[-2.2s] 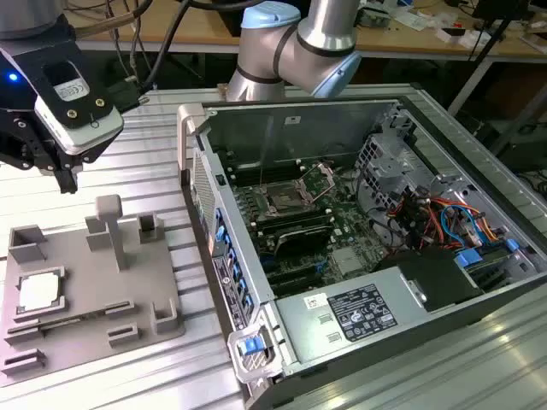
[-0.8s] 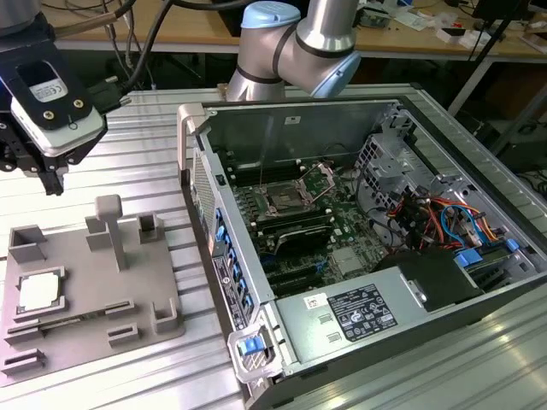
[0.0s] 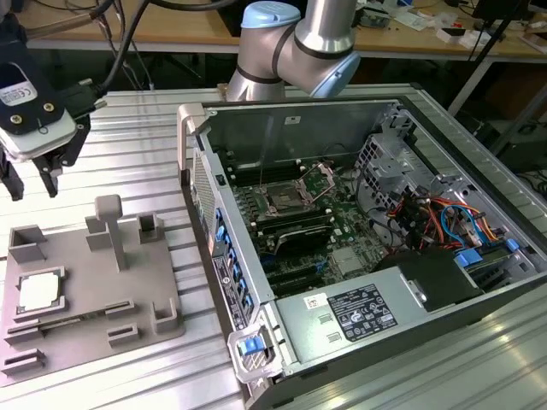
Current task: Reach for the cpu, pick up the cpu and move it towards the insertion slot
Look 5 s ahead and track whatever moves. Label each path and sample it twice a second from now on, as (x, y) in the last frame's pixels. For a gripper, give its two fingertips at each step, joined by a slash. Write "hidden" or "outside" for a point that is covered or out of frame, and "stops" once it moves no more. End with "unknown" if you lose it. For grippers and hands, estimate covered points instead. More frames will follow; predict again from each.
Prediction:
gripper: (59, 201)/(30, 206) (50, 204)/(16, 210) (38, 209)/outside (34, 210)/outside (34, 209)/outside (34, 209)/outside (34, 209)/outside (34, 210)/outside stops

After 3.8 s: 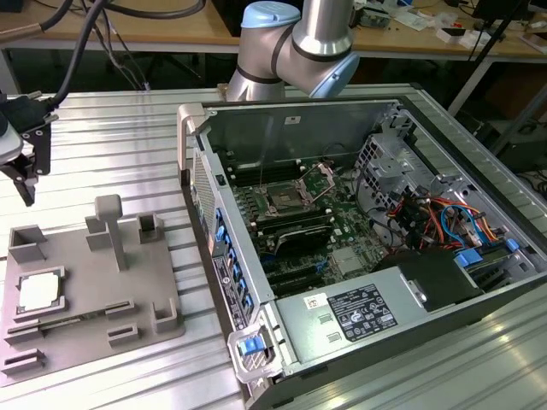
gripper: (34, 211)/outside (35, 211)/outside (36, 213)/outside (36, 213)/outside (37, 214)/outside (37, 215)/outside (38, 216)/outside (39, 217)/outside (39, 218)/outside stops

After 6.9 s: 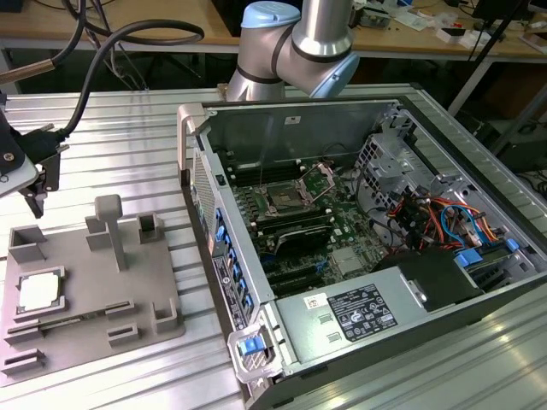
gripper: (43, 222)/outside (43, 222)/outside (43, 226)/outside (44, 231)/outside (45, 237)/outside (45, 242)/outside (45, 244)/outside (47, 249)/outside (49, 253)/(1, 263) (50, 258)/(3, 268) (52, 263)/(6, 274)

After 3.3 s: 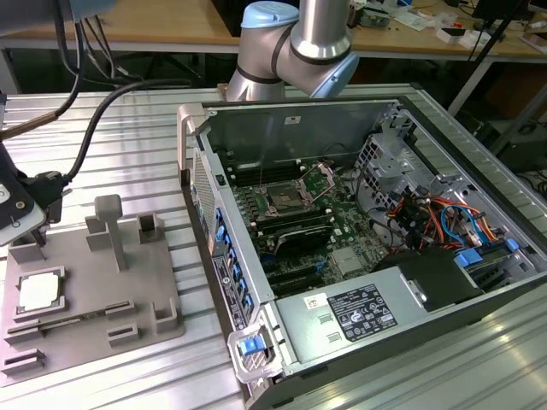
gripper: (46, 247)/outside (48, 251)/outside (50, 256)/(2, 266) (52, 261)/(5, 272) (54, 266)/(8, 277) (55, 270)/(10, 281) (62, 272)/(5, 285) (63, 275)/(7, 288) (65, 277)/(9, 291) (67, 282)/(14, 295) (69, 285)/(16, 298)

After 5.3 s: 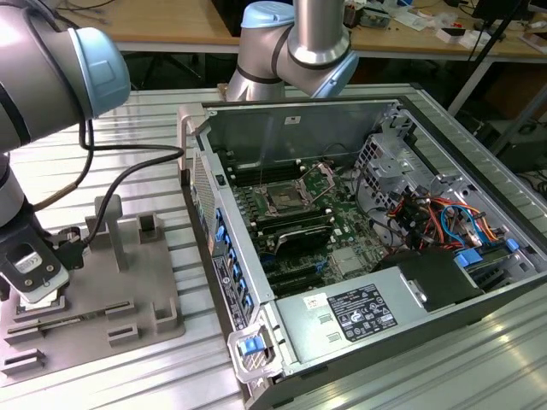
gripper: (70, 287)/(18, 299) (71, 288)/(19, 301) (71, 289)/(20, 302) (72, 290)/(20, 303) (71, 290)/(20, 303) (69, 292)/(24, 303) stops

